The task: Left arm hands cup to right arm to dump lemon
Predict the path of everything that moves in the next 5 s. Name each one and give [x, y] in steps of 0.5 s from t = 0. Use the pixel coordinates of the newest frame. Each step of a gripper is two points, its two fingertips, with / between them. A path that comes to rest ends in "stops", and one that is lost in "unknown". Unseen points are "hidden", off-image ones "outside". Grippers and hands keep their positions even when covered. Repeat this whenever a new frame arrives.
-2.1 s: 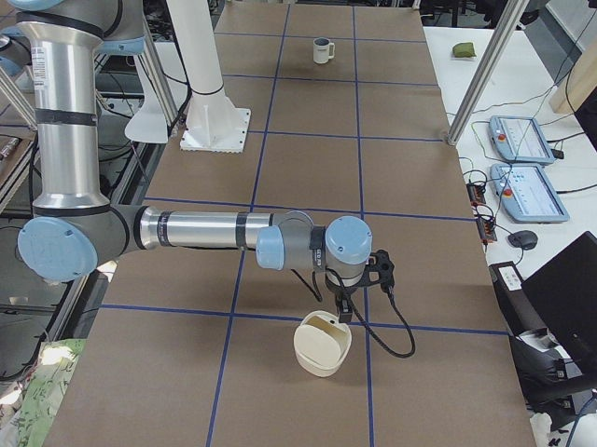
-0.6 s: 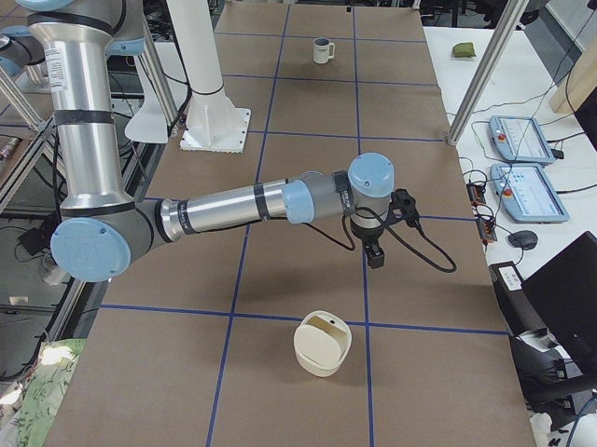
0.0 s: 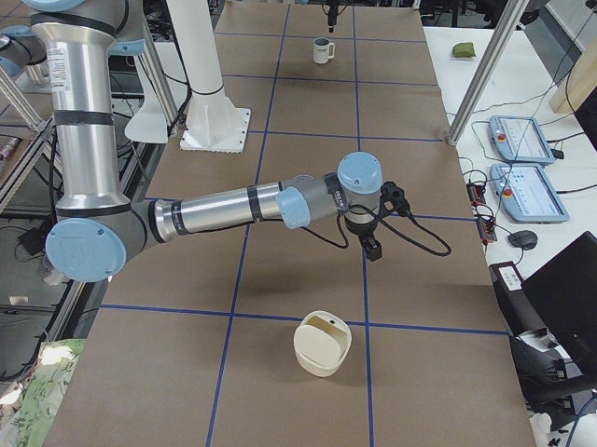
white mug: [323, 51] [323, 51] [323, 51] [323, 50] [330, 50] [352, 52] [374, 54] [375, 70] [374, 81] [370, 88] [367, 94]
robot's left gripper: [333, 27]/[330, 34] [328, 33]/[325, 40] [326, 38]/[323, 44] [324, 44]/[324, 45] [330, 37]/[330, 37] [353, 34]/[354, 34] [370, 45]/[370, 45] [372, 63]/[373, 63] [372, 76]/[372, 76] [368, 82]/[369, 82] [364, 86]/[364, 86]
robot's right gripper: [355, 229]/[370, 256] [353, 228]/[369, 254] [354, 225]/[370, 252] [356, 220]/[373, 246] [372, 198]/[391, 222] [388, 160]/[407, 178] [383, 125]/[401, 139] [359, 107]/[373, 118] [345, 96]/[359, 105] stops

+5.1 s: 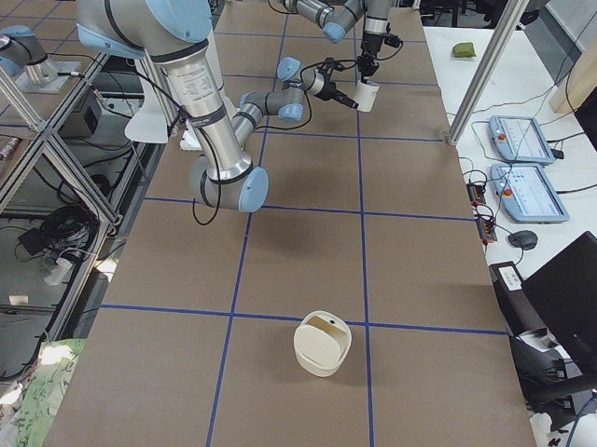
white mug: [366, 96] [362, 98] [358, 96] [356, 95] [355, 95] [354, 94] [351, 96] [350, 100] [358, 117] [365, 134] [359, 165]
robot's left gripper: [363, 87]/[363, 87] [360, 89]/[360, 89] [355, 87]/[356, 87] [354, 87]/[355, 87] [353, 86]/[354, 86] [352, 85]/[352, 86] [348, 88]/[348, 88] [345, 87]/[349, 89] [345, 78]/[354, 83] [356, 70]/[365, 74] [362, 67]/[371, 71]
robot's right gripper: [344, 99]/[357, 107] [344, 100]/[357, 107] [344, 100]/[357, 108] [344, 101]/[357, 108] [345, 101]/[358, 108] [345, 101]/[358, 108] [345, 100]/[358, 108] [346, 100]/[357, 107] [347, 100]/[358, 107] [360, 125]/[370, 133] [365, 164]/[374, 177]

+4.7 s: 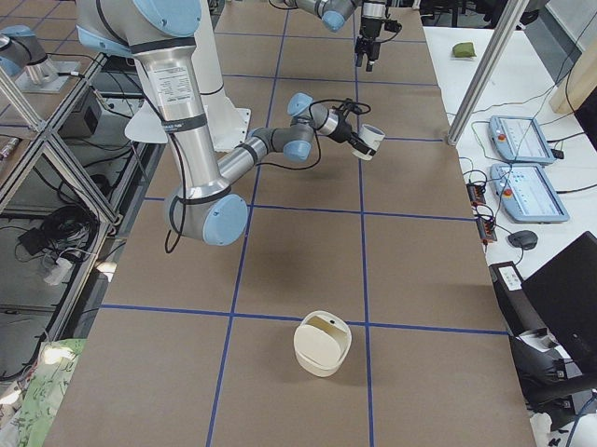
white mug: [368, 142] [352, 182] [336, 223] [331, 243] [325, 264] [321, 282] [321, 284] [322, 286] [326, 286] stops
robot's left gripper: [359, 68]/[368, 73] [366, 65]/[374, 69] [371, 63]/[378, 69] [371, 63]/[378, 69] [372, 63]/[378, 69] [372, 63]/[378, 69] [373, 63]/[379, 70] [375, 63]/[380, 70] [376, 63]/[381, 70] [375, 67]/[379, 74] [374, 68]/[379, 75]
robot's right gripper: [365, 143]/[374, 153] [358, 182]/[366, 199] [332, 217]/[337, 242] [318, 249]/[319, 278] [319, 253]/[316, 282] [324, 261]/[317, 287] [328, 266]/[316, 285] [339, 274]/[324, 286] [348, 279]/[330, 282] [344, 280]/[326, 276] [343, 287]/[326, 277]

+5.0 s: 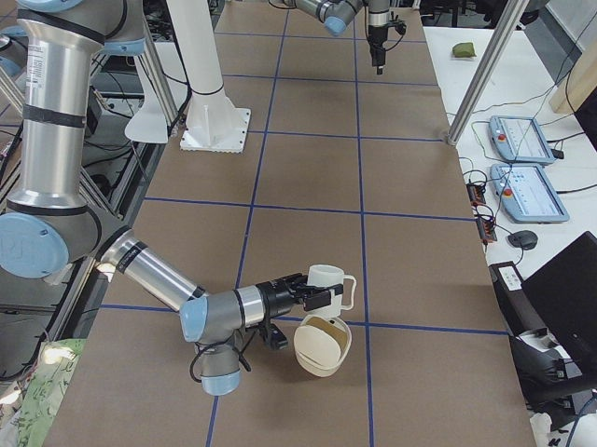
white mug: [326, 291] [330, 288] [332, 285] [336, 280] [341, 268] [347, 256] [368, 244] [392, 232] [394, 207] [380, 171] [367, 136]
robot's right gripper: [343, 287]/[326, 277] [348, 286]/[330, 272] [349, 283]/[331, 270] [352, 273]/[335, 271] [350, 255]/[338, 269] [347, 237]/[342, 263] [364, 213]/[366, 243] [385, 214]/[393, 243] [395, 222]/[407, 243] [380, 177]/[393, 191] [363, 137]/[375, 147]

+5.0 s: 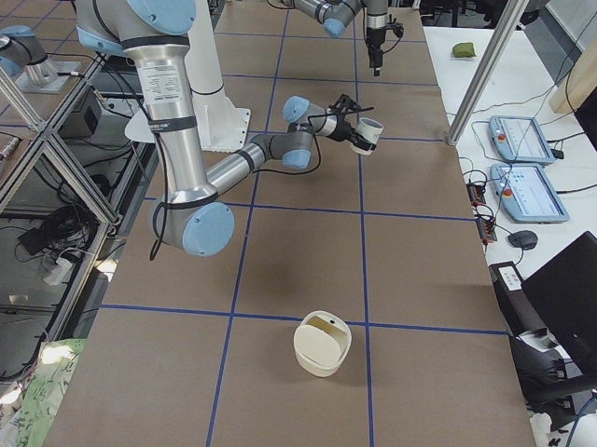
white mug: [367, 136] [358, 119] [354, 111] [354, 110] [354, 111] [354, 111] [354, 111] [354, 111] [354, 111] [359, 106] [373, 95]
robot's left gripper: [372, 69]/[376, 77] [372, 69]/[378, 74] [359, 76]/[368, 78] [350, 83]/[359, 84] [351, 88]/[360, 90] [354, 94]/[362, 96] [353, 98]/[359, 100] stops
robot's right gripper: [363, 137]/[375, 147] [354, 115]/[363, 121] stops

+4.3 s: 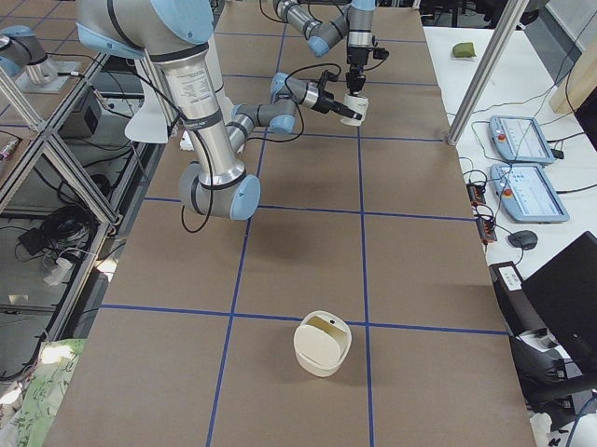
white mug: [354, 111] [367, 100] [380, 89] [394, 77] [408, 62] [407, 50] [385, 42] [364, 33] [343, 37] [326, 47] [325, 49]
robot's left gripper: [353, 103]/[354, 103] [354, 103]/[354, 103] [364, 93]/[365, 93] [391, 70]/[392, 70] [411, 55]/[411, 55] [409, 37]/[410, 37] [392, 25]/[392, 25] [362, 21]/[362, 22] [338, 31]/[338, 31] [324, 41]/[324, 41] [322, 40]/[323, 45]
robot's right gripper: [354, 114]/[362, 118] [353, 115]/[361, 119] [352, 117]/[361, 121] [353, 113]/[362, 118] [368, 106]/[380, 115] [383, 113]/[396, 129] [381, 131]/[391, 151] [354, 154]/[364, 174] [330, 182]/[339, 205] [330, 191]/[338, 215] [329, 195]/[336, 220]

